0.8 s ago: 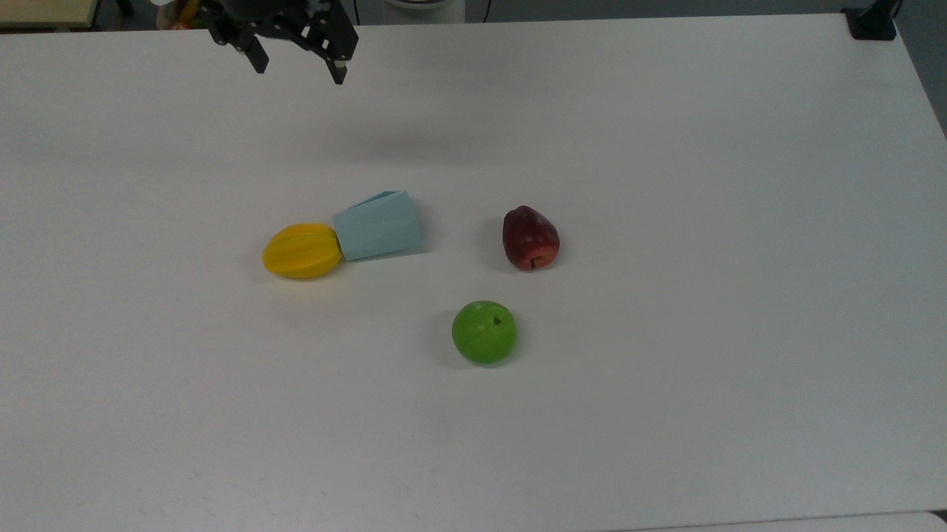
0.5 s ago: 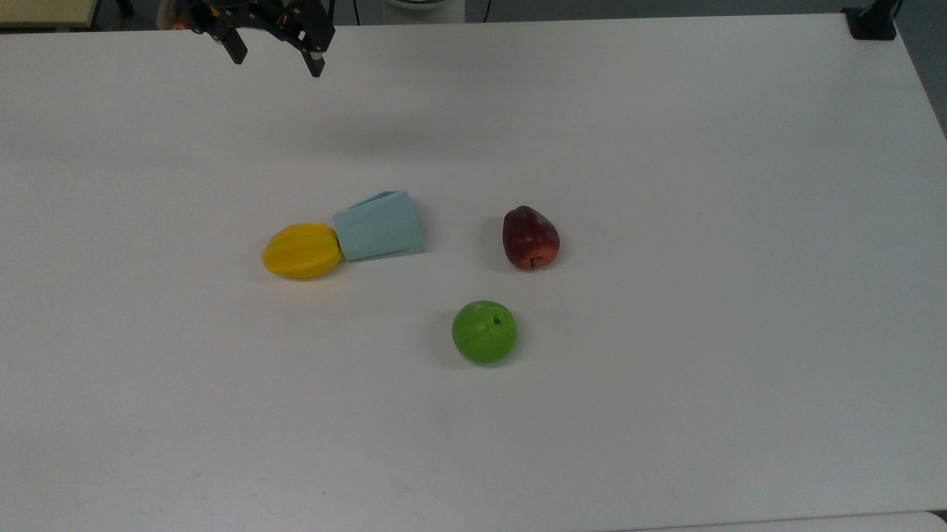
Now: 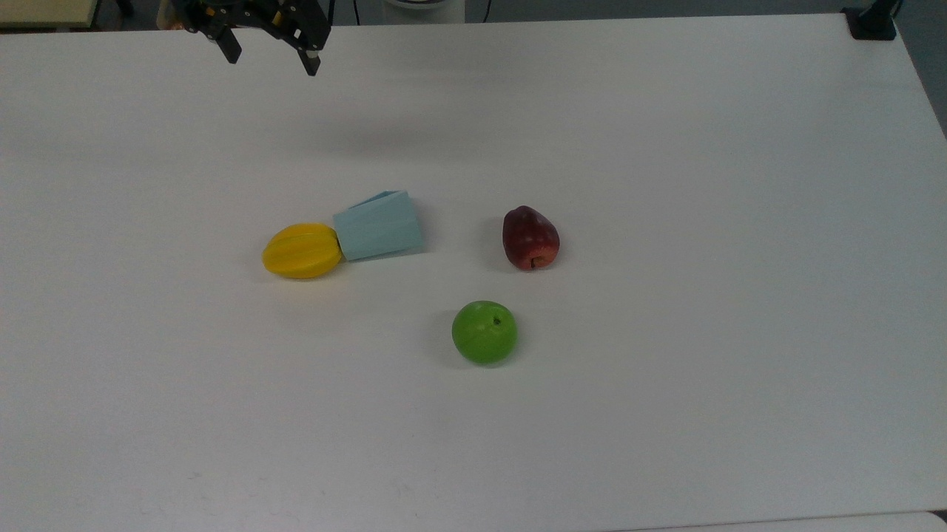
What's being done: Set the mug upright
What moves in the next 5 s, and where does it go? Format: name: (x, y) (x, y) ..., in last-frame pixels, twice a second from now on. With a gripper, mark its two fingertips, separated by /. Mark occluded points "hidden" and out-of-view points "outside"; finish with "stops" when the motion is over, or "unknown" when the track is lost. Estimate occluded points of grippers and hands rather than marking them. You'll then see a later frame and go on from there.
light blue hexagonal mug: (380, 228) (380, 228) (380, 228) (380, 228) (380, 228) (380, 228) (380, 228) (380, 228) (373, 229) (377, 226) (404, 223)
gripper: (241, 60)/(313, 71) (299, 84)/(376, 92) (341, 130)/(414, 140) (362, 150)/(433, 157) (369, 174)/(435, 181) (371, 188)/(428, 193) (375, 203)/(419, 205) (368, 205)/(407, 207) (369, 208)/(392, 209) (366, 208)/(374, 209) (380, 205)/(389, 206)

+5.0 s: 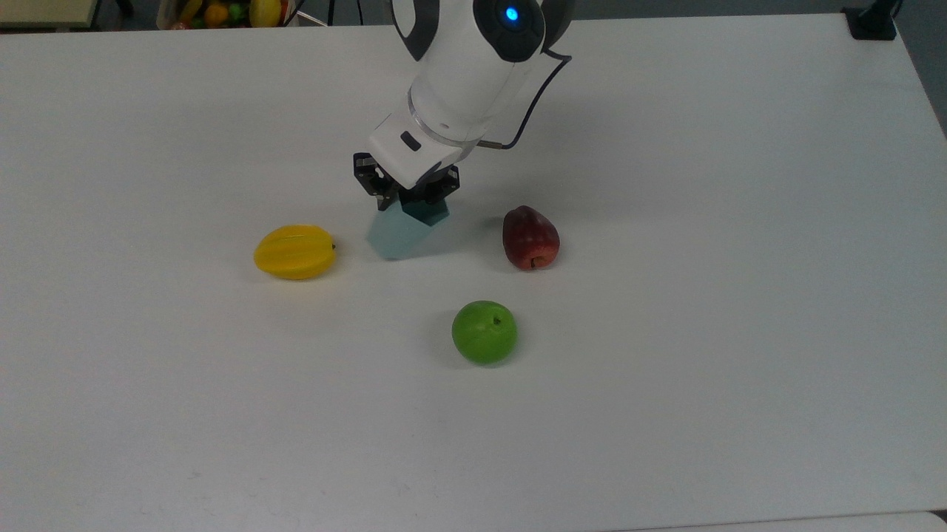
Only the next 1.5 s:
gripper: (382, 204)/(391, 205) (392, 206)/(399, 207) (351, 200)/(398, 208) (326, 159)/(395, 174)

